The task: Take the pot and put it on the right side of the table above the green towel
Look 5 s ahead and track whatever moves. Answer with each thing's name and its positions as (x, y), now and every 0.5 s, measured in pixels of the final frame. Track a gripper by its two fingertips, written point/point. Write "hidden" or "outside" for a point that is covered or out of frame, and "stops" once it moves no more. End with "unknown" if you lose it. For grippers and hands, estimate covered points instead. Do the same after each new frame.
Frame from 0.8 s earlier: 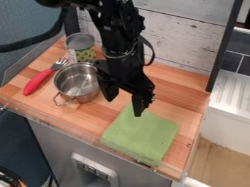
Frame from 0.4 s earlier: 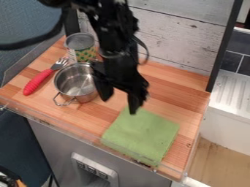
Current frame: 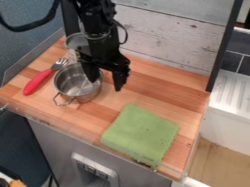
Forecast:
small steel pot: (79, 83) (79, 83) (79, 83) (79, 83) (79, 83) (79, 84) (83, 84) (86, 83) (127, 80) (150, 80) (155, 82)
black robot gripper: (93, 82)/(118, 91) (93, 88)/(110, 96) (99, 89)/(109, 94) (114, 82)/(120, 85) (110, 81)/(120, 83) (97, 88)/(115, 94) (100, 94)/(113, 100) (105, 89)/(109, 92) (146, 86)/(150, 89) (168, 88)/(175, 92) (168, 89)/(183, 95)

